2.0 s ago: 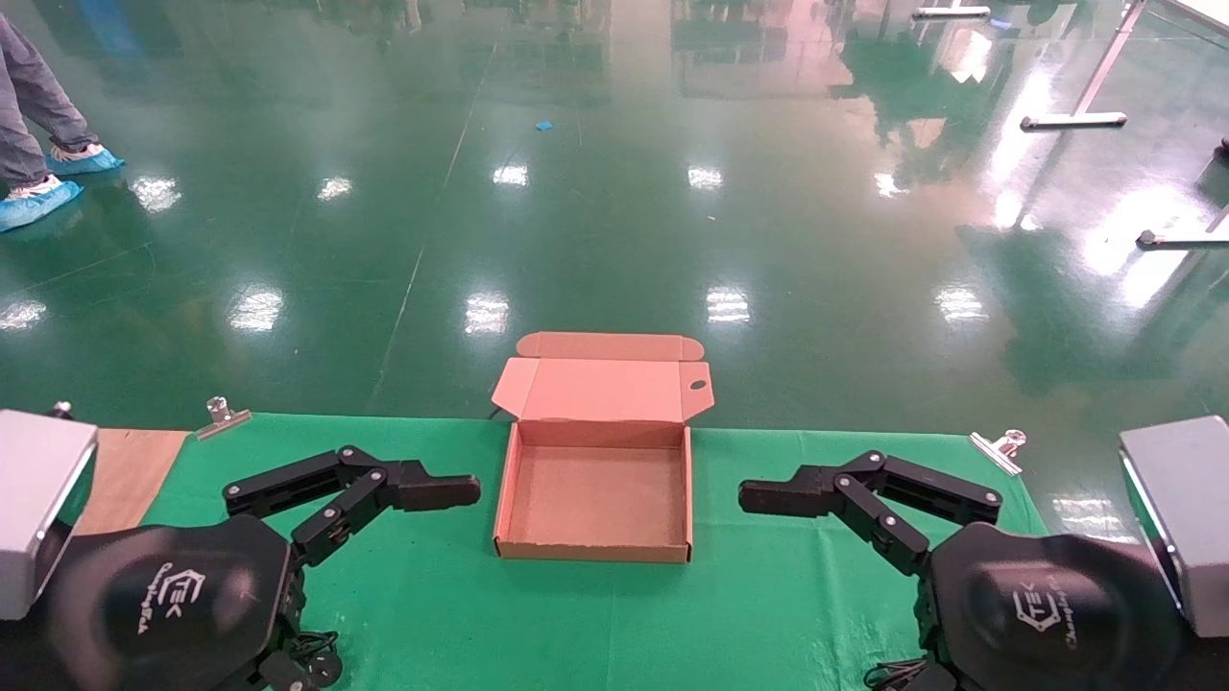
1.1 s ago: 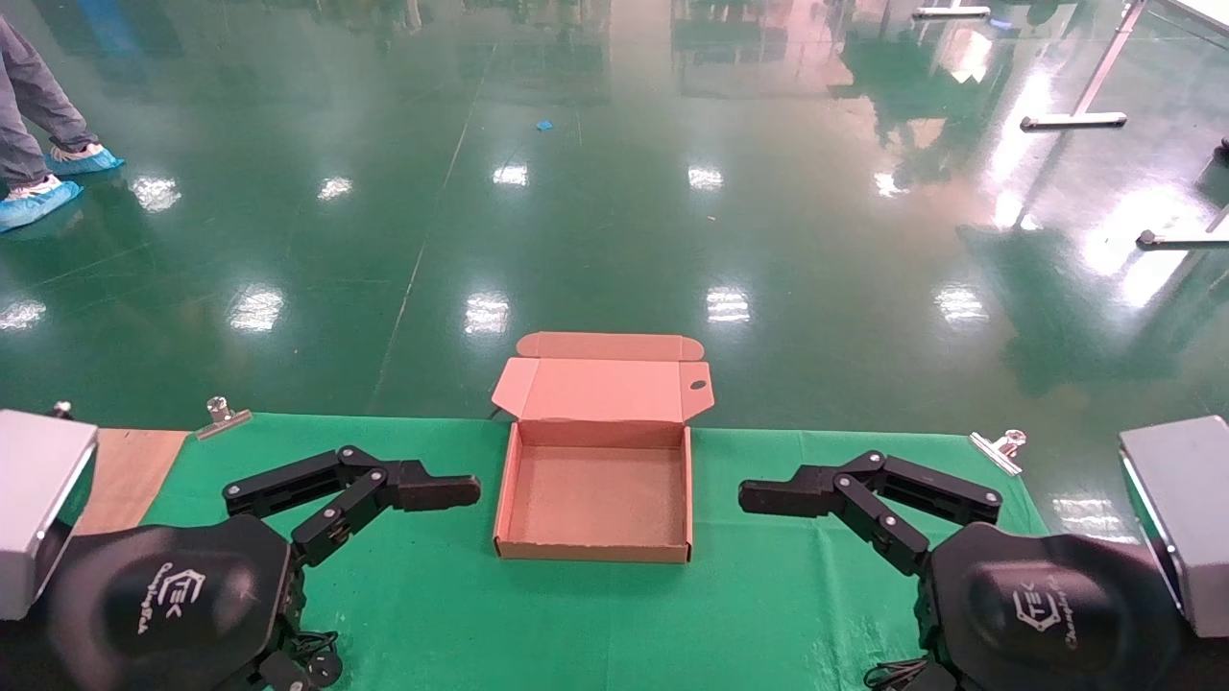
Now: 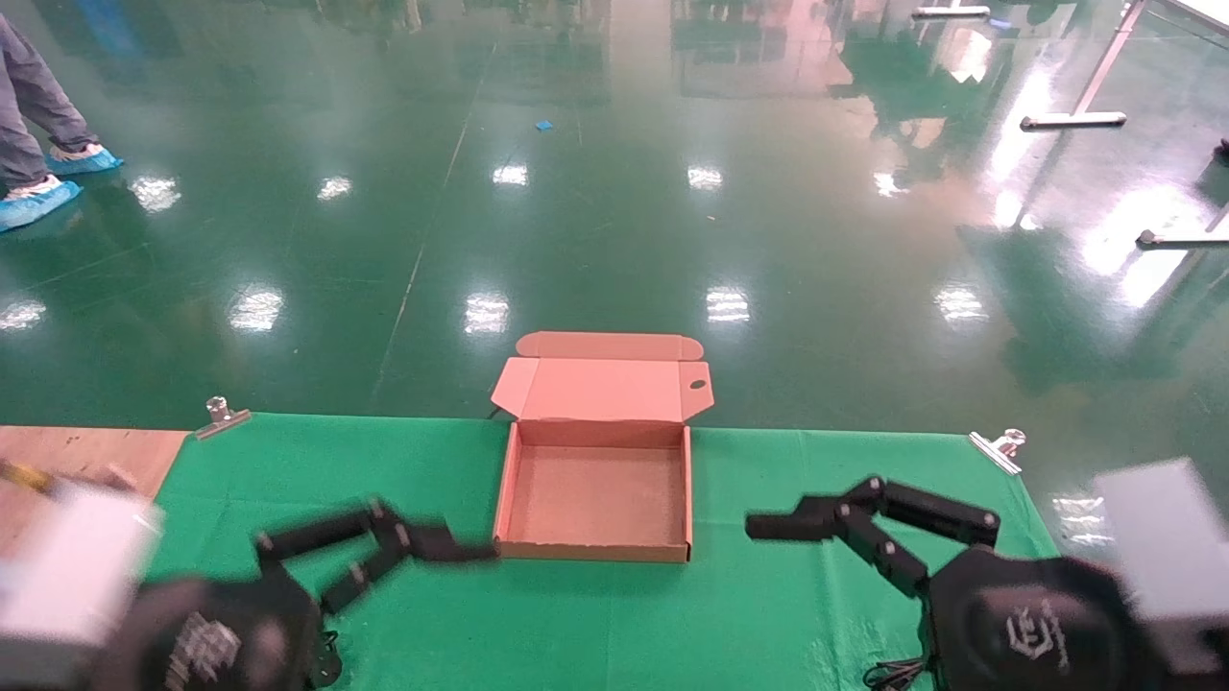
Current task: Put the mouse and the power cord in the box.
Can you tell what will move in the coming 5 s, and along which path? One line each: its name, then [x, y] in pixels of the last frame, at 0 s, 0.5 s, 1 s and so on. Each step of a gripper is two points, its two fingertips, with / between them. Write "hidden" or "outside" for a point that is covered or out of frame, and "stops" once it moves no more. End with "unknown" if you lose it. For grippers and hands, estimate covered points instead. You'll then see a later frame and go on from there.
black bundled power cord: [275, 643] [275, 643] [275, 643] [275, 643] [275, 643] [275, 643] [275, 643] [276, 641] [282, 628] [290, 633] [338, 562]
black wired mouse: [951, 683] [951, 683] [951, 683] [951, 683] [951, 683] [951, 683] [951, 683] [951, 683] [951, 683] [955, 680] [900, 590]
robot's left gripper: outside/[480, 584] outside/[421, 686] outside/[329, 667] outside/[300, 615] outside/[293, 613] [244, 670]/[273, 592] [235, 661]/[262, 586] [237, 660]/[261, 595] [245, 641]/[258, 604] [255, 643]/[261, 625] [285, 628]/[293, 610]
robot's right gripper: outside/[753, 607] outside outside/[991, 688] outside/[991, 661] outside/[951, 647] outside/[912, 641] outside/[904, 642] outside/[911, 645] outside/[915, 659] [931, 683]/[925, 670] [906, 588]/[903, 582]

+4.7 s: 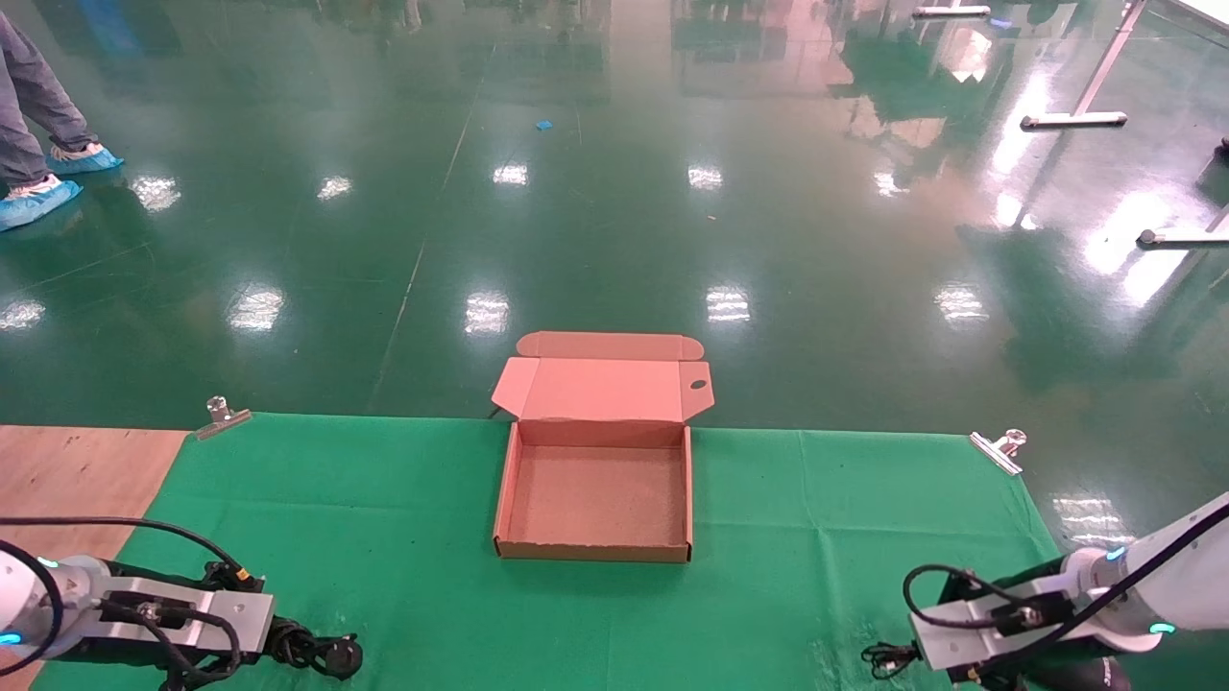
black bundled power cord: [294, 639] [368, 511] [442, 383] [503, 332] [560, 321] [581, 376] [593, 447] [604, 490] [604, 500] stops
black wired mouse: [958, 678] [861, 531] [764, 384] [693, 317] [699, 320] [743, 368] [794, 425] [799, 453] [769, 452] [730, 447] [689, 443]
robot's left gripper: [263, 651]/[270, 633] [308, 573]/[316, 556] [408, 401]/[413, 384] [473, 325]/[479, 309] [543, 312]/[547, 298] [571, 395]/[574, 383] [575, 456]/[579, 445] [582, 478]/[586, 464] [585, 506]/[593, 476] [549, 540]/[558, 472] [422, 529]/[419, 437]
robot's right gripper: [927, 661]/[923, 653] [878, 518]/[876, 512] [757, 354]/[755, 348] [692, 292]/[690, 286] [712, 308]/[710, 302] [762, 361]/[761, 355] [789, 396]/[788, 390] [804, 429]/[803, 423] [785, 438]/[783, 433] [693, 407]/[692, 401] [625, 413]/[624, 408]

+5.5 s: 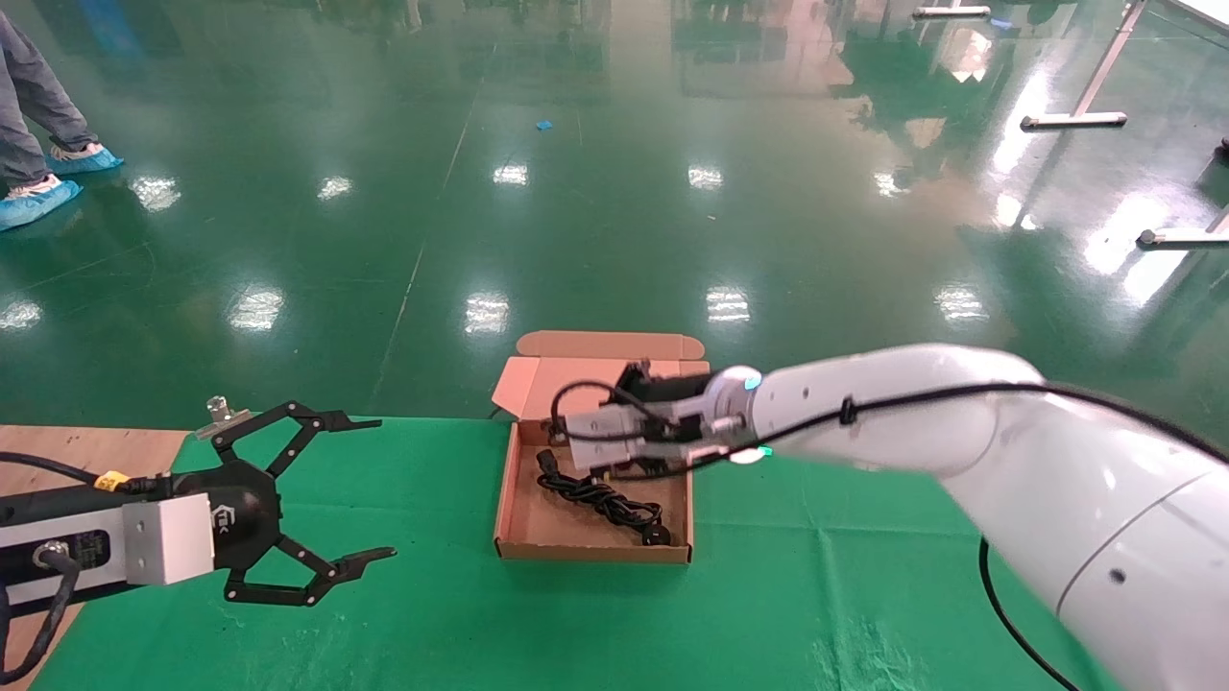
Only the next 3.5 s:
black wired mouse: [647, 440] [643, 456] [638, 473] stops
robot's left gripper: [387, 541]/[380, 446] [387, 539]/[380, 444] [387, 539]/[380, 444] [390, 539]/[382, 444] [413, 540]/[401, 436] [435, 551]/[420, 435] [447, 586]/[437, 451] [454, 663]/[455, 497]
robot's right gripper: [606, 441]/[605, 436] [610, 478]/[609, 473] [610, 482]/[608, 471] [613, 498]/[607, 464] [599, 562]/[604, 495] [593, 590]/[615, 504] [629, 602]/[655, 499] [725, 689]/[732, 529]

